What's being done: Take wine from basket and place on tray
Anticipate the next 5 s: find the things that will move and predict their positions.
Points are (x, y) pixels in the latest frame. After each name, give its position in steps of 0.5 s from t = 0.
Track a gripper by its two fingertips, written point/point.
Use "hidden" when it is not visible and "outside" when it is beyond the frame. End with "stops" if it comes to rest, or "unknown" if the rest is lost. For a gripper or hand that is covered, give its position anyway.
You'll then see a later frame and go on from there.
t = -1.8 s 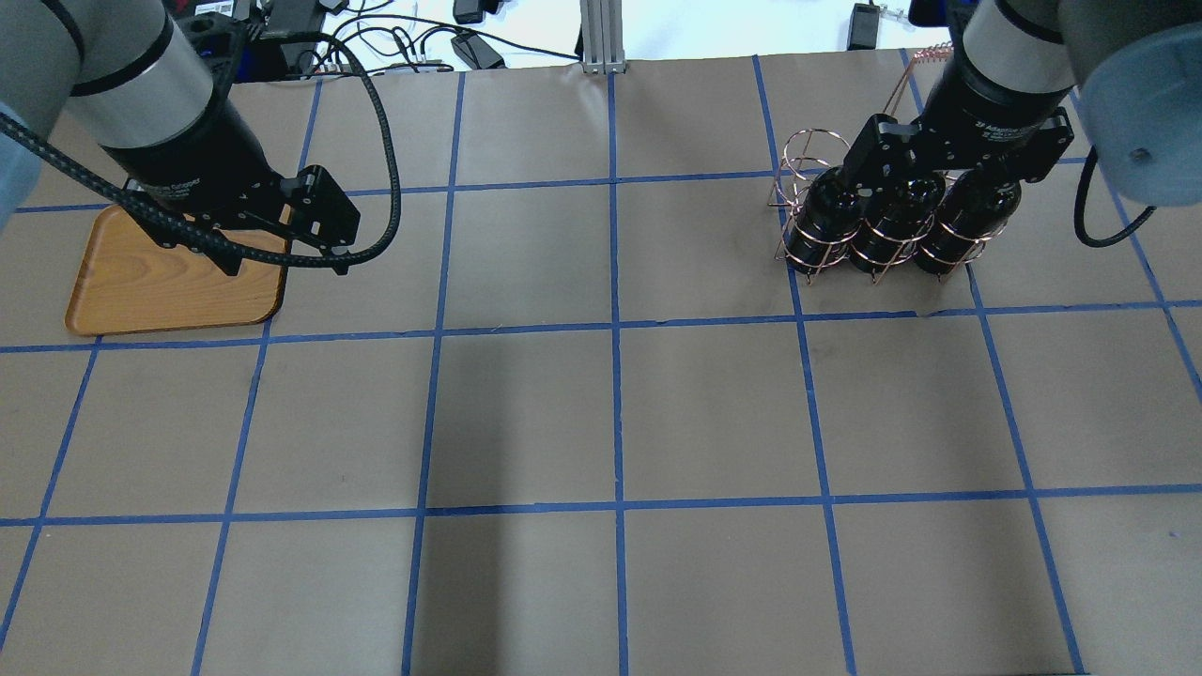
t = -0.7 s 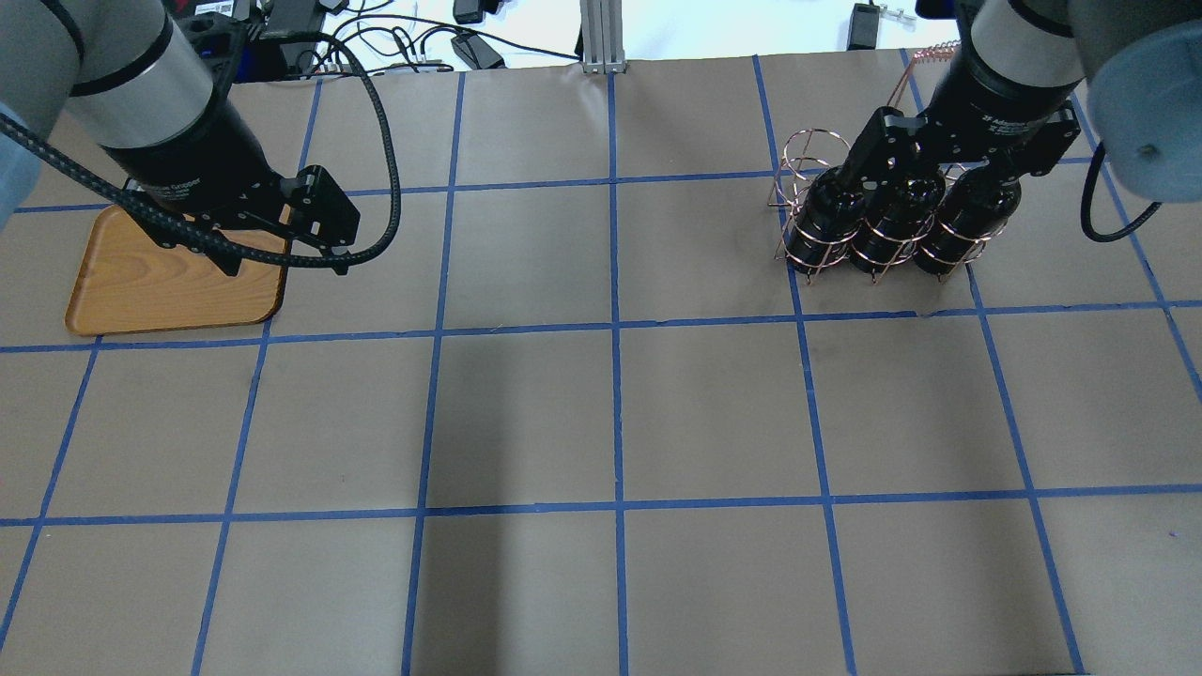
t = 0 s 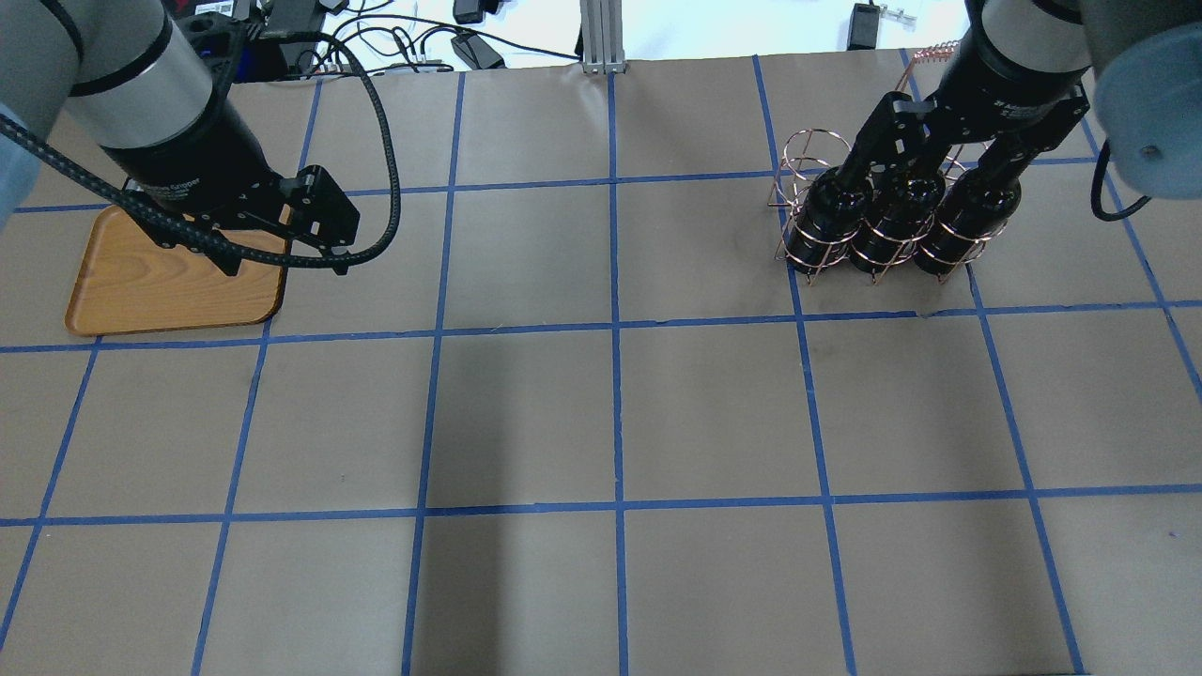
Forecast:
dark wine bottle: (901, 207) (901, 207) (901, 207) (901, 207) (901, 207) (901, 207) (901, 207) (901, 207) (906, 201) (916, 189) (934, 177)
robot's right gripper: (905, 162)/(1002, 150) (917, 147)/(999, 129) (896, 148)/(959, 135) (901, 141)/(960, 128) (915, 155)/(965, 143) (914, 158)/(962, 147) (916, 160)/(955, 151) (920, 163)/(947, 158) (921, 164)/(948, 158) (935, 136)/(964, 131) (963, 121)/(995, 115)

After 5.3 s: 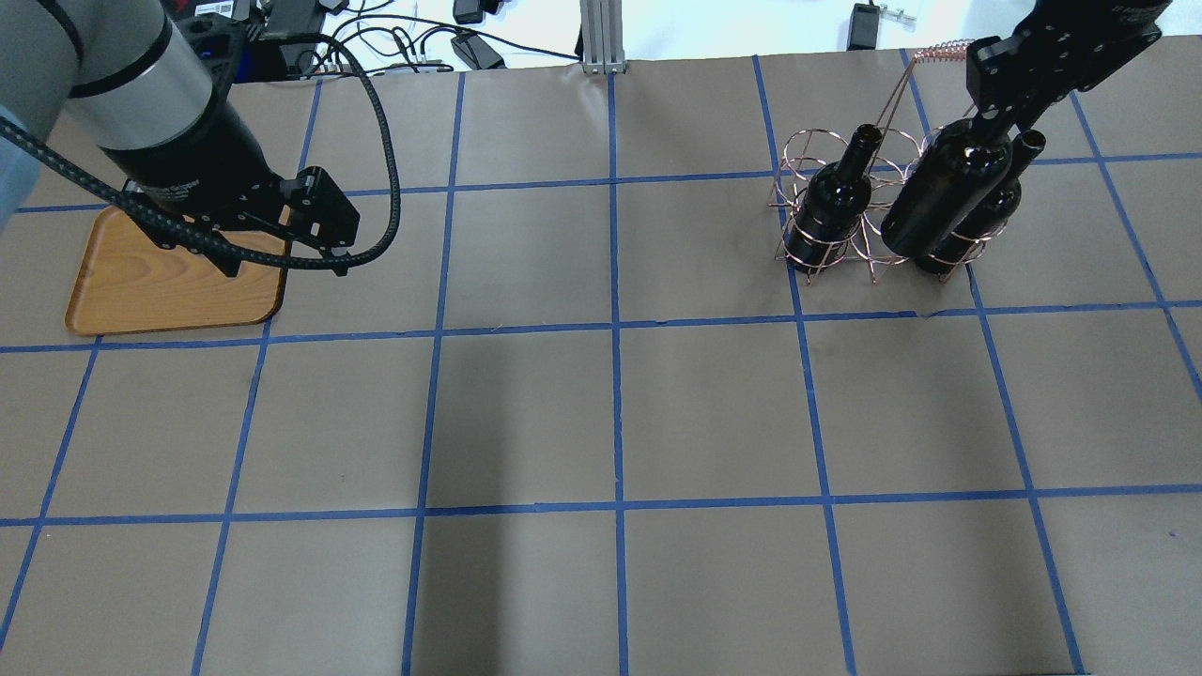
dark wine bottle: (948, 184) (941, 205) (875, 222) (737, 255) (601, 310) (558, 358) (541, 376) stops
robot's left gripper: (240, 267)/(341, 265) (241, 267)/(341, 265) (240, 267)/(340, 265) (239, 266)/(340, 265) (236, 264)/(337, 264) (237, 265)/(337, 265) (238, 264)/(338, 264) (239, 263)/(339, 263) (264, 265)/(364, 258) (400, 262)/(495, 255) (464, 300)/(554, 299)
robot's right gripper: (982, 128)/(1016, 122) (975, 147)/(1011, 141) (874, 171)/(910, 168) (695, 205)/(729, 203) (583, 268)/(615, 269) (542, 325)/(572, 326) (524, 346)/(556, 347) (520, 296)/(607, 295) (633, 181)/(722, 182) (742, 138)/(832, 133) (797, 144)/(888, 135)

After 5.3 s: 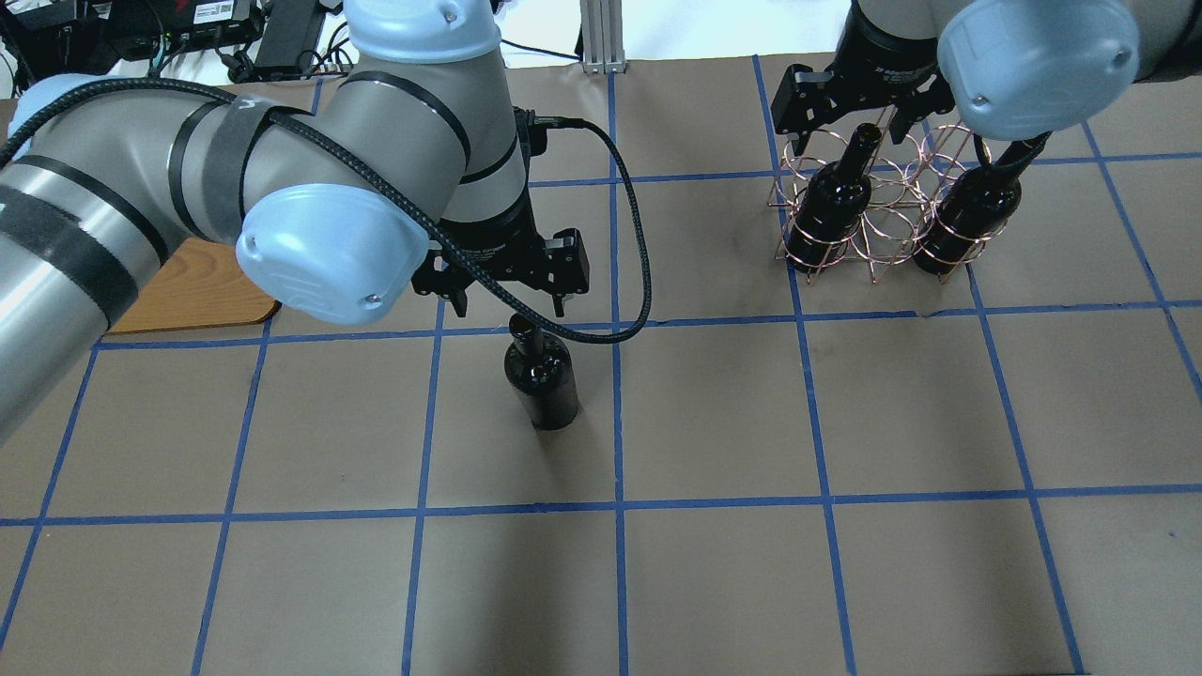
dark wine bottle: (541, 376) (541, 376) (541, 376) (541, 376) (541, 376) (541, 376) (535, 364) (506, 317) (333, 247) (202, 203) (155, 208)
robot's left gripper: (466, 316)/(554, 315) (473, 332)/(559, 329) (481, 336)/(562, 330) (491, 335)/(557, 326) (505, 344)/(564, 333) (509, 352)/(554, 344) (510, 340)/(540, 336) (417, 238)/(450, 235) (204, 150)/(234, 152) (109, 152)/(136, 156) (74, 161)/(99, 165)
robot's right gripper: (801, 147)/(892, 137) (803, 156)/(895, 147) (802, 187)/(896, 179) (797, 209)/(892, 207) (793, 212)/(889, 215) (796, 209)/(892, 211) (798, 206)/(894, 208) (799, 205)/(895, 207) (799, 205)/(895, 207) (801, 205)/(897, 207) (810, 206)/(907, 207)

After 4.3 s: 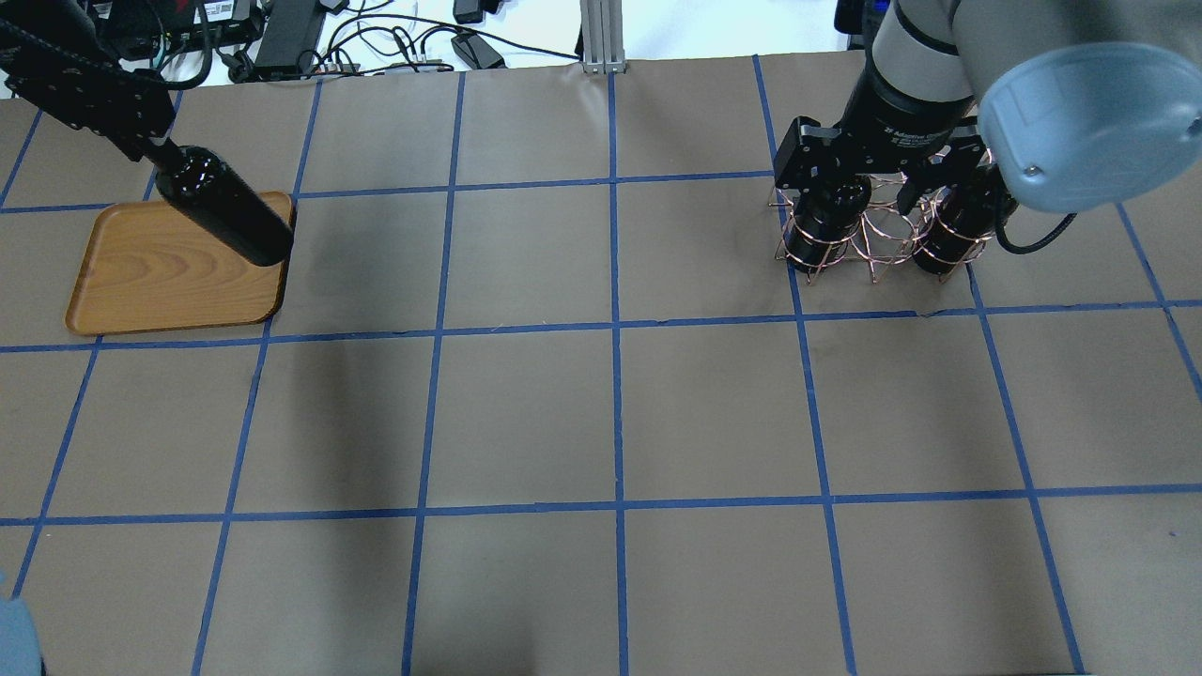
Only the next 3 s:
dark wine bottle: (218, 201) (171, 206) (151, 216) (153, 225) (156, 229) stops
robot's left gripper: (136, 152)/(164, 155) (78, 156)/(104, 160) (70, 172)/(94, 175) (73, 183)/(99, 186) (61, 186)/(100, 190) (43, 161)/(99, 165) (198, 141)/(273, 137)

